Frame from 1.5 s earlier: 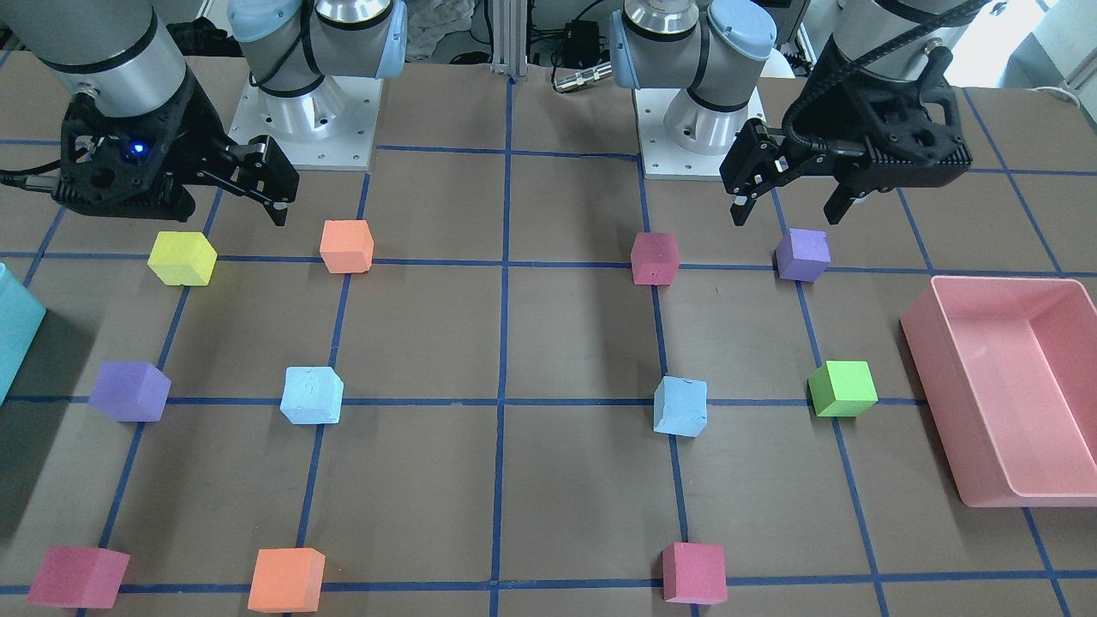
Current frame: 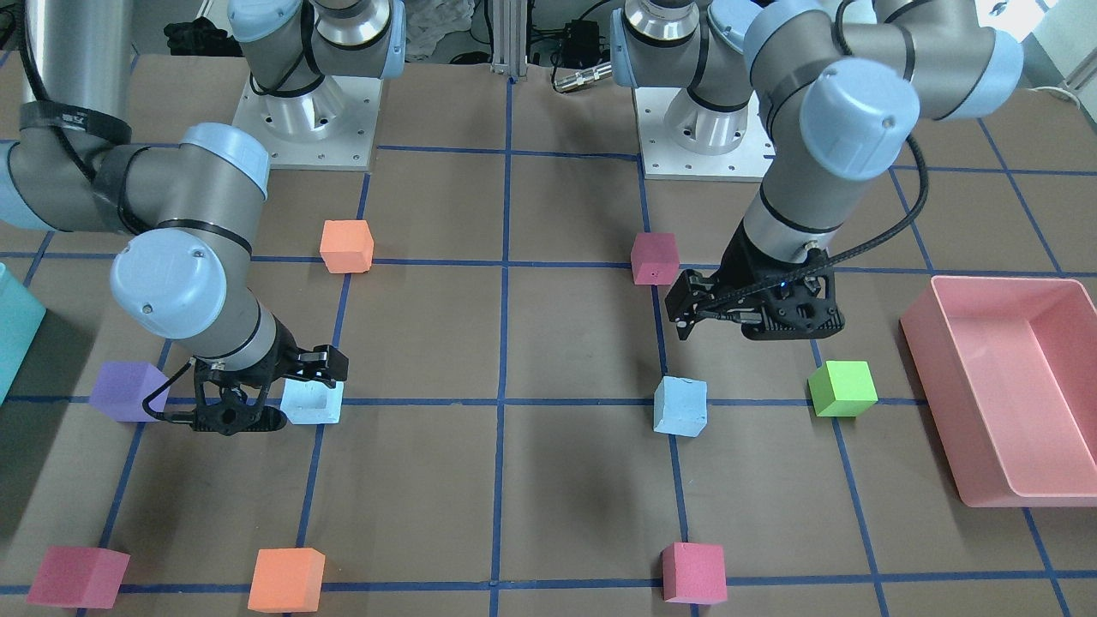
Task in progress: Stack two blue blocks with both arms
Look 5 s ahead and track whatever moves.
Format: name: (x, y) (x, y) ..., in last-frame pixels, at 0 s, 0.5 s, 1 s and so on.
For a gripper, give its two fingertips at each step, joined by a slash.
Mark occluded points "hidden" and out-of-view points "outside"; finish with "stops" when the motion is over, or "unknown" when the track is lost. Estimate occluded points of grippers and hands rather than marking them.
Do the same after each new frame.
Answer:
light blue block: (312, 394) (312, 394) (309, 404) (303, 421) (357, 457) (433, 501) (478, 527) (492, 536) stops
light blue block: (680, 406) (680, 406) (680, 406) (680, 406) (680, 408) (679, 410) (684, 421) (692, 437) (698, 447) (683, 454) (663, 459)
robot's left gripper: (757, 328)/(686, 331) (732, 379)/(668, 381) (712, 400)/(651, 401) (706, 403)/(646, 404) (704, 404)/(647, 404) (698, 409)/(660, 408) (703, 419)/(666, 417) (713, 437)/(675, 435) (720, 445)/(680, 443) (727, 451)/(685, 448) (712, 453)/(670, 452)
robot's right gripper: (330, 381)/(261, 380) (341, 384)/(277, 384) (332, 389)/(293, 389) (324, 418)/(284, 417) (388, 465)/(347, 462) (465, 496)/(427, 495) (496, 510)/(459, 510) (501, 521)/(465, 522) (507, 521)/(471, 522) (521, 524)/(461, 526) (502, 497)/(427, 498)

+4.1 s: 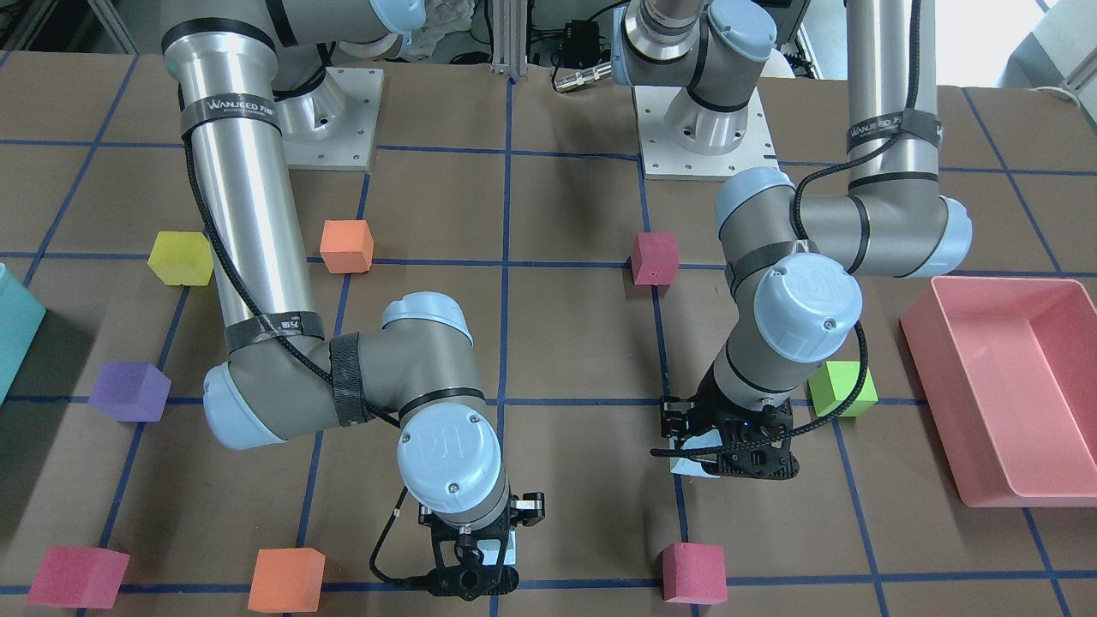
light blue block: (699, 449) (679, 455) (659, 460) (618, 476) (559, 500) (501, 524) (489, 524) stops
robot's left gripper: (722, 446)/(681, 443) (727, 451)/(685, 449) (702, 457)/(660, 455) (633, 490)/(588, 489) (564, 523)/(518, 524) (526, 527)/(480, 527) (518, 523)/(473, 523) (525, 523)/(463, 523) (542, 514)/(463, 514) (657, 432)/(569, 431) (746, 258)/(649, 252)
robot's right gripper: (508, 522)/(472, 523) (525, 523)/(456, 525) (487, 487)/(411, 486) (380, 398)/(296, 397) (329, 306)/(249, 303) (318, 248)/(236, 244) (312, 244)/(228, 241) (302, 259)/(218, 256) (289, 257)/(205, 252) stops

